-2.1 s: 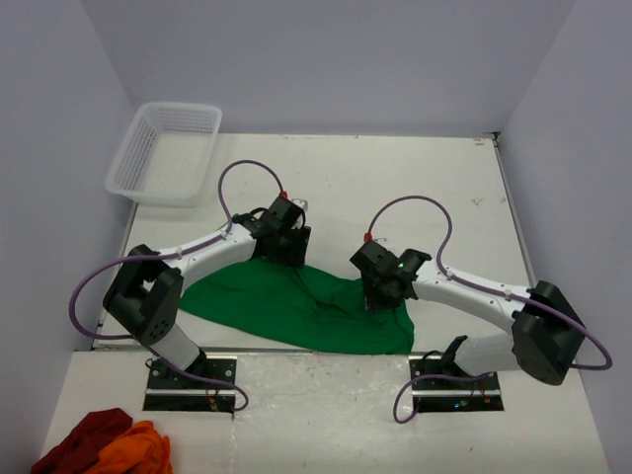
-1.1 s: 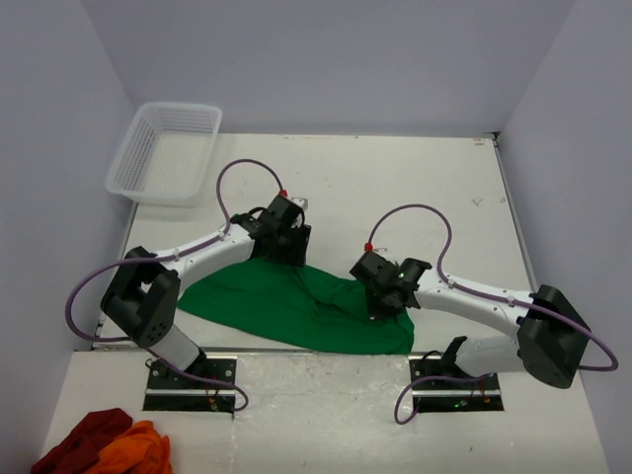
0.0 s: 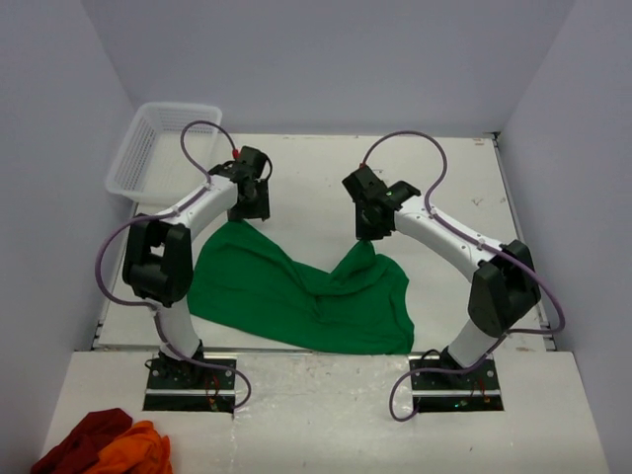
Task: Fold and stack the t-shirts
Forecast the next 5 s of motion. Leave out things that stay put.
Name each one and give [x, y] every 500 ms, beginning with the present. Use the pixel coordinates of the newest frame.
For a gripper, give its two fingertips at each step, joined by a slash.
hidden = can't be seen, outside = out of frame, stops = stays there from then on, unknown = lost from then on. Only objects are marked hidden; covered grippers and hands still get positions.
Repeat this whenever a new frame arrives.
green t-shirt: [299, 295] [300, 294] [300, 294] [300, 294] [300, 294] [300, 294] [301, 294] [302, 293] [304, 293] [305, 290] [311, 280]
robot's left gripper: [243, 221]/[262, 219] [224, 223]/[242, 221] [222, 220]/[240, 218] [225, 222]/[242, 220] [226, 222]/[243, 220] [227, 223]/[244, 220] [228, 223]/[244, 220] [236, 221]/[240, 221] [237, 221]/[237, 221] [230, 221]/[230, 221] [227, 209]/[227, 209]
robot's right gripper: [367, 238]/[367, 238] [363, 226]/[363, 226] [361, 226]/[361, 226] [360, 226]/[360, 226] [359, 227]/[359, 227] [359, 228]/[359, 228] [359, 228]/[359, 228] [359, 228]/[359, 228] [366, 222]/[366, 222] [382, 200]/[382, 200] [393, 190]/[393, 190]

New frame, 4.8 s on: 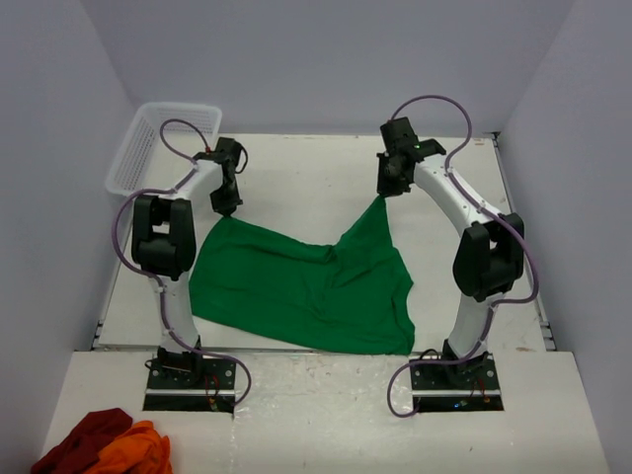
green t-shirt: [306, 287] [318, 270] [320, 258] stops
robot's left gripper: [228, 216]/[228, 216] [223, 208]/[223, 208] [220, 201]/[220, 201] [221, 198]/[221, 198] [223, 202]/[223, 202] stops
robot's right gripper: [384, 195]/[384, 195] [405, 180]/[405, 180] [411, 175]/[411, 175] stops

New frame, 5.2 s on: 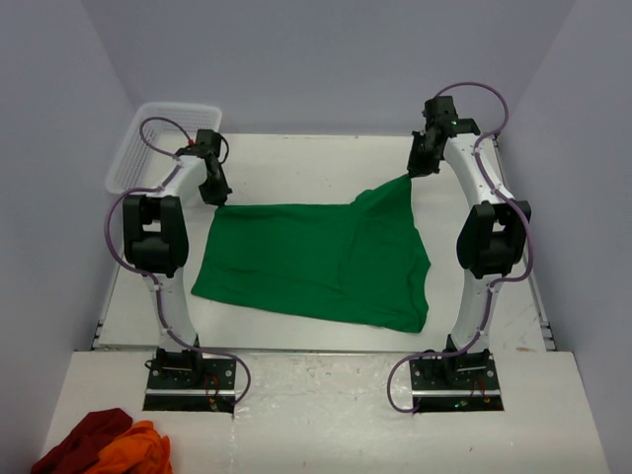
green t-shirt: [321, 257] [320, 255] [319, 253] [319, 253] [319, 254] [317, 260] [316, 269] [316, 276] stops
robot's left gripper: [222, 205]/[222, 205] [219, 200]/[219, 200] [218, 196]/[218, 196] [218, 195]/[218, 195] [217, 194]/[217, 194] [215, 208]/[215, 208] [210, 220]/[210, 220] [207, 234]/[207, 234] [204, 251]/[212, 246] [200, 231]/[205, 227] [221, 228]/[221, 228]
robot's right gripper: [410, 176]/[410, 176] [411, 173]/[411, 173] [411, 173]/[411, 173] [411, 174]/[411, 174] [413, 181]/[413, 181] [406, 200]/[406, 200] [417, 231]/[417, 231] [421, 255]/[421, 255] [405, 269]/[406, 269] [391, 272]/[406, 275] [358, 241]/[373, 242]

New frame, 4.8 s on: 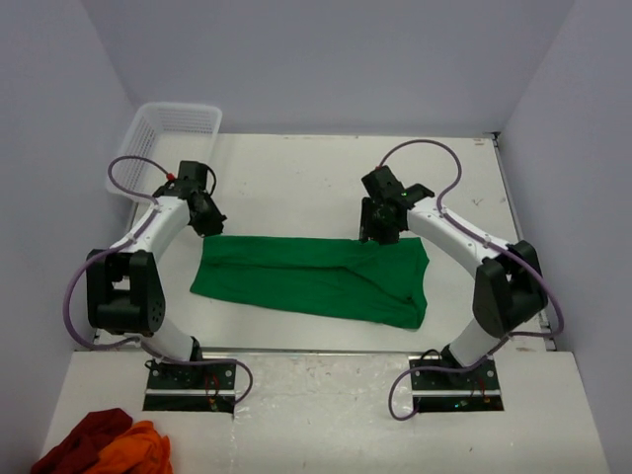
robot's left gripper: [221, 231]/[221, 231] [222, 226]/[222, 226] [219, 229]/[219, 229] [210, 241]/[217, 238] [216, 249]/[221, 247] [218, 234]/[218, 234] [213, 213]/[213, 213] [205, 229]/[216, 224] [210, 239]/[216, 236] [215, 233]/[216, 232] [216, 231]/[216, 231]
robot's right gripper: [364, 241]/[379, 242] [361, 245]/[364, 245] [345, 234]/[355, 234] [344, 239]/[356, 238] [344, 240]/[356, 240] stops

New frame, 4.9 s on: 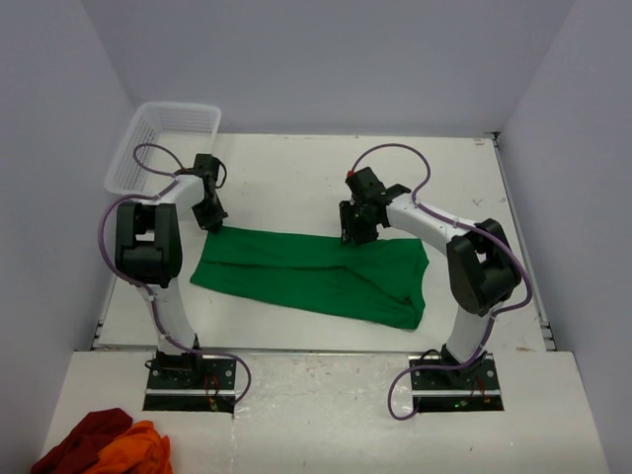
green t-shirt: [314, 274] [311, 268] [310, 265] [310, 265] [310, 265] [310, 265] [305, 270] [307, 272] [310, 271] [314, 262] [316, 253]
robot's left gripper: [216, 231]/[216, 231] [216, 217]/[216, 217] [215, 209]/[218, 208] [219, 201]/[233, 197] [240, 217]/[253, 215] [241, 218]/[254, 215] [242, 219]/[255, 216] [248, 219]/[255, 218] [255, 223]/[255, 223] [252, 221]/[252, 221] [244, 223]/[244, 223]
robot's right gripper: [343, 244]/[354, 243] [342, 244]/[354, 243] [342, 244]/[354, 243] [351, 254]/[365, 254] [361, 261]/[368, 261] [367, 257]/[367, 257] [346, 297]/[349, 296] [368, 275]/[368, 275] [374, 273]/[374, 273] [379, 260]/[379, 260] [381, 235]/[381, 235]

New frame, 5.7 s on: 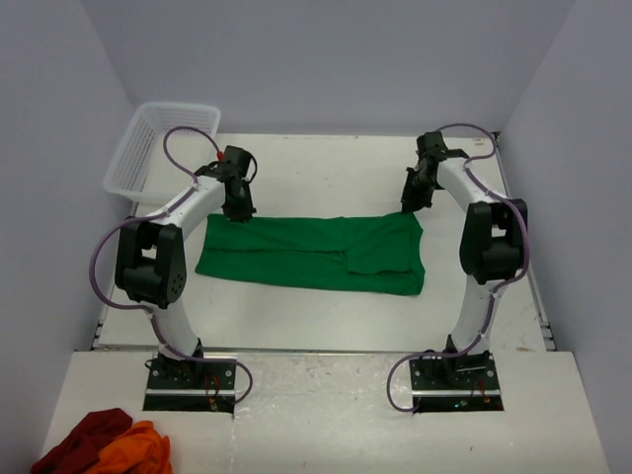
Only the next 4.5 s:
green t-shirt: [316, 253] [316, 253] [316, 253] [316, 253] [325, 250] [344, 246] stops
robot's left gripper: [245, 221]/[247, 220] [258, 228]/[259, 228] [306, 213]/[308, 212] [350, 231]/[353, 231] [366, 232]/[369, 232] [387, 229]/[391, 229] [354, 214]/[371, 217] [320, 213]/[339, 217] [288, 215]/[302, 216] [267, 231]/[280, 230]
robot's right gripper: [403, 211]/[403, 211] [405, 197]/[406, 197] [390, 215]/[390, 215] [406, 200]/[406, 200] [413, 195]/[413, 195] [413, 201]/[413, 201] [409, 203]/[409, 203] [401, 203]/[407, 204] [390, 215]/[390, 215] [389, 223]/[389, 223]

